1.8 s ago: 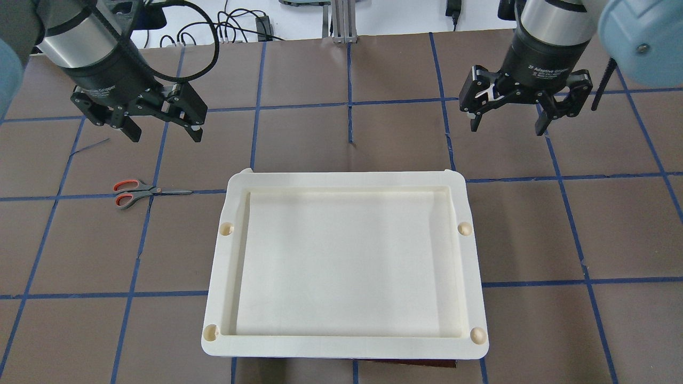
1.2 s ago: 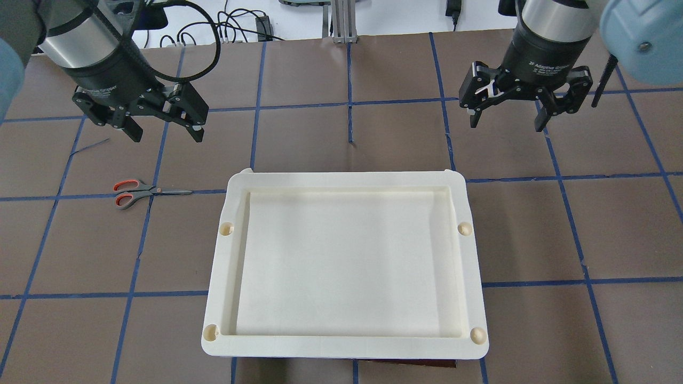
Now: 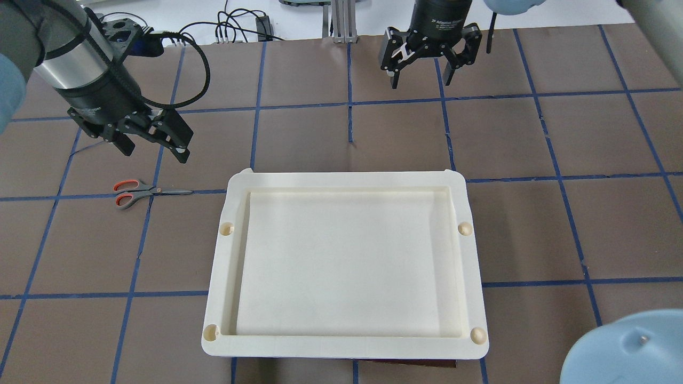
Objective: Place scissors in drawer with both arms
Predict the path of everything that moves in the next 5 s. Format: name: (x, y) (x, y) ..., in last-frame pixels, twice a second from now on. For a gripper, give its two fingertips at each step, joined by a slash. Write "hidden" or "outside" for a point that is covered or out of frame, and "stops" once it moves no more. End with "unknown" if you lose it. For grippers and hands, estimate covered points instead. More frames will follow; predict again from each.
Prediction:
robot's left gripper: (135, 152)/(185, 158) (120, 160)/(160, 173) (116, 156)/(143, 178) (121, 161)/(137, 190) (128, 174)/(129, 207) (138, 176)/(133, 209) (144, 177)/(139, 210) (148, 175)/(144, 207) (153, 176)/(149, 205) (153, 180)/(151, 201) (150, 185)/(149, 196)
robot's right gripper: (398, 84)/(447, 82) (356, 113)/(397, 103) (358, 140)/(387, 120) (363, 157)/(383, 132) (361, 172)/(377, 147) (365, 185)/(378, 160) (367, 192)/(379, 167) (368, 194)/(379, 170) (368, 191)/(378, 166) (368, 185)/(378, 159) (364, 174)/(375, 148)

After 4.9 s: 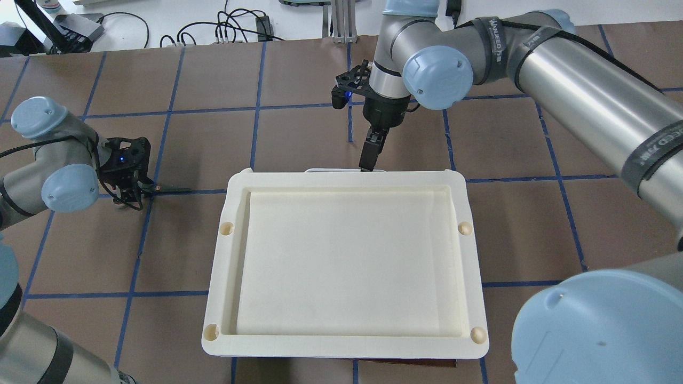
wooden drawer with white handle: (350, 206) (350, 199) (350, 192) (350, 188) (351, 182) stops
robot's right gripper: (365, 176)/(376, 150) (362, 165)/(373, 141) (361, 160)/(372, 136) (360, 155)/(371, 131) (361, 150)/(373, 126) (360, 139)/(372, 115) (360, 137)/(372, 113) (372, 122)/(384, 99) (394, 98)/(412, 76) (441, 98)/(470, 78) (478, 107)/(514, 89)

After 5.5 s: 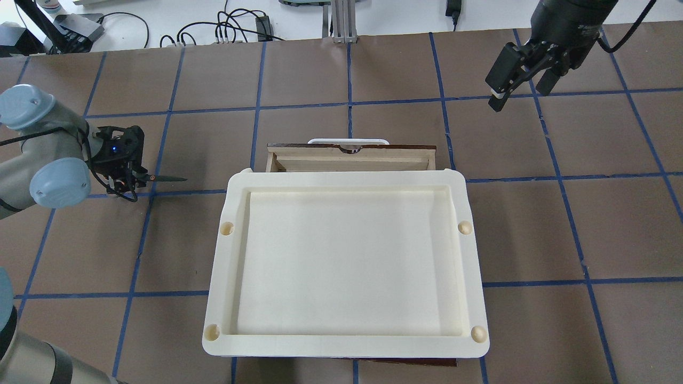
orange-handled scissors: (142, 179) (143, 170) (154, 148) (192, 137) (246, 137) (292, 141) (316, 151) hidden hidden hidden hidden
robot's left gripper: (146, 174)/(144, 185) (145, 166)/(144, 178) (153, 142)/(152, 155) (192, 123)/(191, 138) (253, 118)/(253, 132) (296, 136)/(298, 149) (319, 145)/(321, 158) (328, 152)/(331, 168) (321, 131)/(328, 169) (258, 108)/(269, 147) (166, 102)/(189, 136)
robot's right gripper: (495, 107)/(538, 93) (500, 106)/(549, 94) (501, 107)/(554, 99) (501, 106)/(555, 99) (502, 105)/(556, 97) (501, 104)/(555, 96) (501, 105)/(554, 98) (507, 102)/(567, 99) (508, 103)/(570, 104) stops

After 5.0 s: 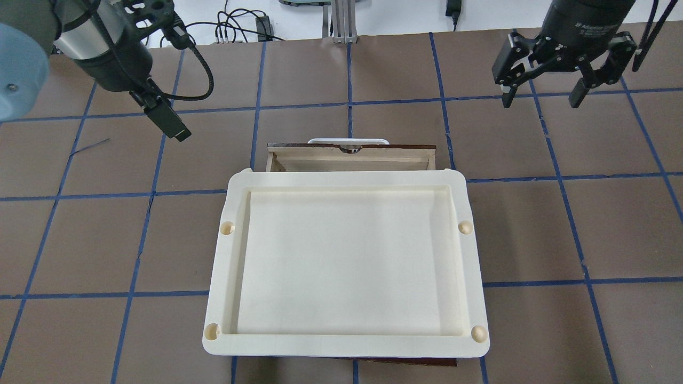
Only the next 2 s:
robot's left gripper: (160, 104)/(185, 137) (138, 122)/(187, 140) (156, 127)/(212, 135) (156, 129)/(213, 133) (145, 128)/(202, 128)

